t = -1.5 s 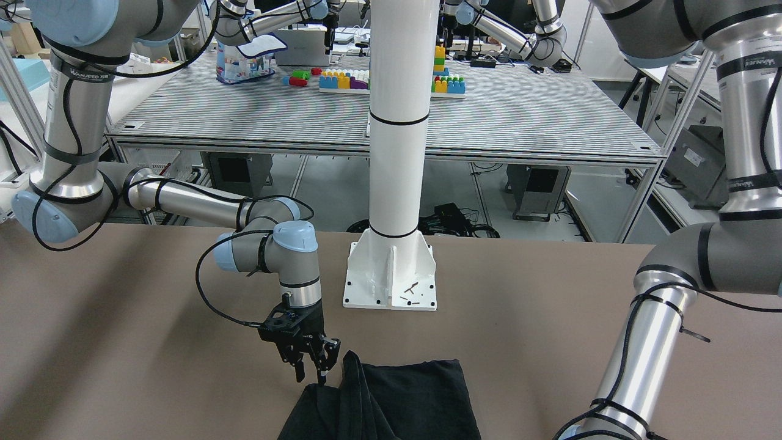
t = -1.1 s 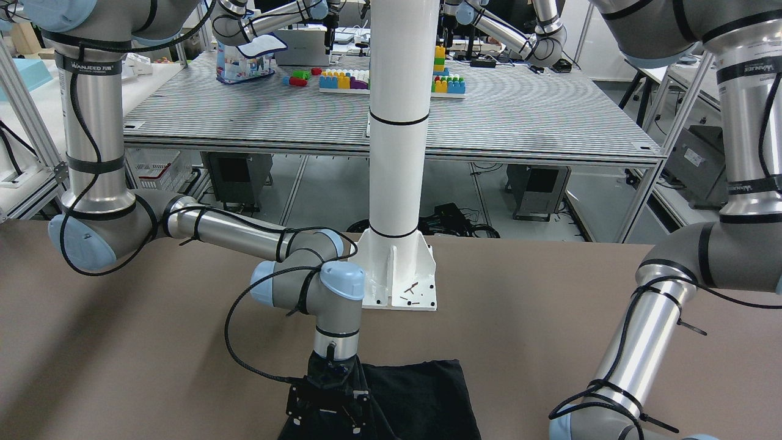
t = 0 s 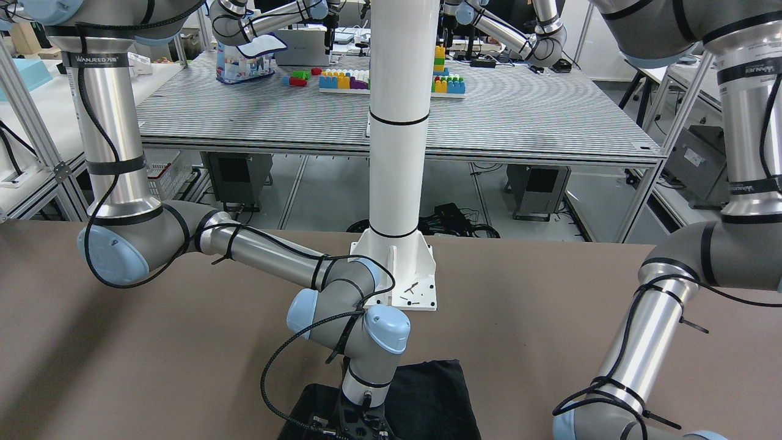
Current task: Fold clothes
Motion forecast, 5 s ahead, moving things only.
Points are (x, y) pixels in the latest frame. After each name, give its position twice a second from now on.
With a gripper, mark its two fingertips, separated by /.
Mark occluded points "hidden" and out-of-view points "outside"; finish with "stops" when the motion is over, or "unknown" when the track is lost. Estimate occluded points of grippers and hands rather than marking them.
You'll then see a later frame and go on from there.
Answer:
left gripper: outside outside outside (345, 380)/(386, 383) (341, 377)/(373, 376) (339, 372)/(357, 369) (340, 371)/(357, 369) (342, 370)/(355, 369) (343, 369)/(351, 368) (332, 364)/(345, 364) (315, 357)/(338, 357)

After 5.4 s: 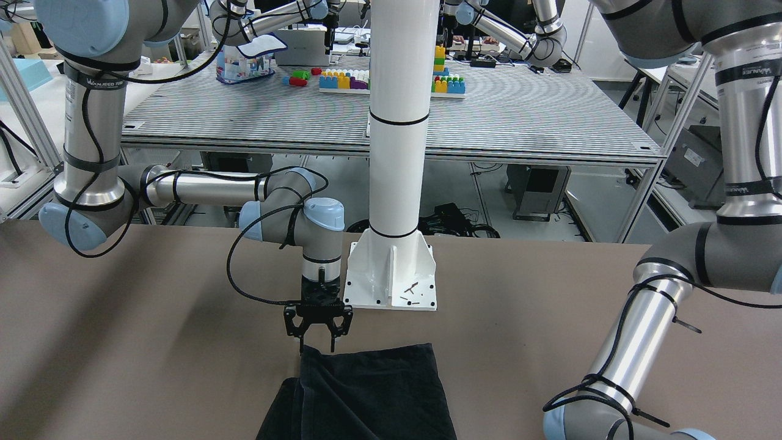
left gripper: (302, 352)/(332, 352) (294, 365)/(332, 365) (287, 378)/(332, 377) (283, 381)/(329, 380) (281, 383)/(328, 381) (281, 383)/(328, 381) (281, 383)/(328, 381) (281, 384)/(328, 381) (281, 384)/(328, 381) (274, 383)/(320, 382) (269, 378)/(308, 383)
right gripper: outside outside outside outside (447, 374)/(480, 377) (434, 365)/(463, 370) (421, 356)/(447, 363) (413, 350)/(434, 358) (418, 351)/(429, 356) (427, 355)/(433, 358) (433, 357)/(439, 361)

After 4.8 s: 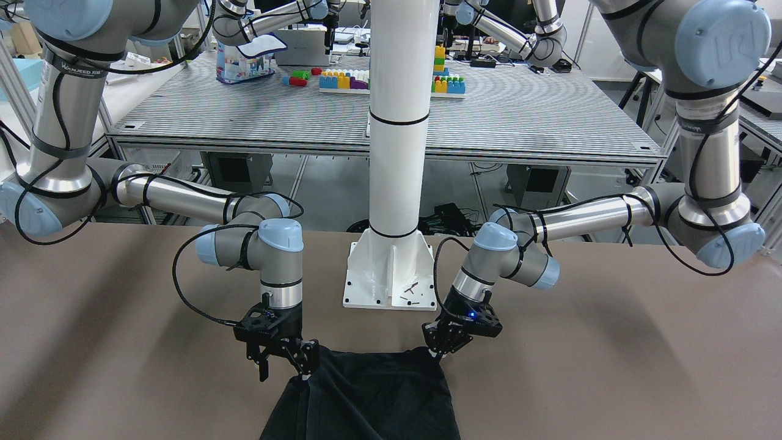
left gripper: (263, 380)/(304, 384) (276, 376)/(313, 383) (290, 373)/(321, 382) (304, 373)/(332, 380) (301, 375)/(332, 382) (296, 377)/(330, 384) (292, 380)/(328, 386) (292, 381)/(325, 387) (293, 382)/(322, 387) (299, 384)/(317, 387) (311, 370)/(318, 371)

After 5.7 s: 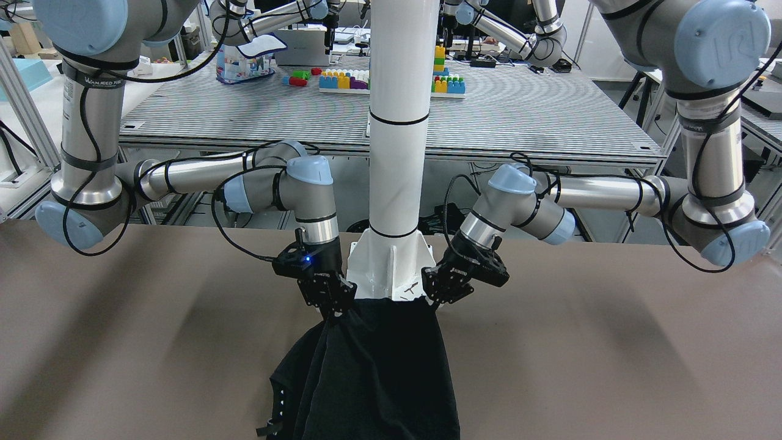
black garment: (370, 378) (364, 391) (359, 405) (355, 417) (351, 430) stops
left gripper: (329, 319)/(336, 319) (303, 365)/(310, 365) outside outside outside outside (288, 439)/(320, 439) outside outside outside outside
right gripper: (430, 304)/(436, 308) (439, 351)/(446, 355) outside outside outside outside outside outside outside outside outside

